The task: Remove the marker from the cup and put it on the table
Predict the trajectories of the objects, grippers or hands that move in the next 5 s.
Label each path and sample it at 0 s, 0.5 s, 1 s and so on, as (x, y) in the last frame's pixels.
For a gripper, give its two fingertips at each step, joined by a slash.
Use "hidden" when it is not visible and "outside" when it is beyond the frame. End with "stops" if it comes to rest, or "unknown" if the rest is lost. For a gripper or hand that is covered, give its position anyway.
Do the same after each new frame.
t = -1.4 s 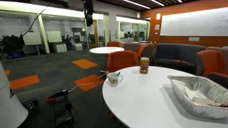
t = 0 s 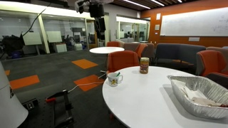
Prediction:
green marker: (115, 78) (115, 78) (115, 78) (115, 78) (115, 78) (115, 78) (115, 78) (114, 78) (114, 73) (116, 75) (123, 87)
gripper: (103, 39)/(99, 38) (106, 50)/(102, 47) (111, 59)/(106, 56) (116, 68)/(111, 64) (115, 71)/(112, 69) (115, 76)/(113, 74) (116, 79)/(114, 77) (116, 78)/(116, 77) (116, 71)/(115, 70) (117, 72)/(116, 71) (119, 88)/(118, 88)

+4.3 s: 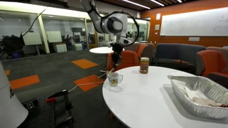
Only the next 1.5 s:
green marker: (113, 69) (120, 81) (127, 93) (133, 102)
gripper: (116, 68)/(115, 68) (116, 80)/(116, 80) (125, 94)/(124, 93) (134, 101)/(132, 98)

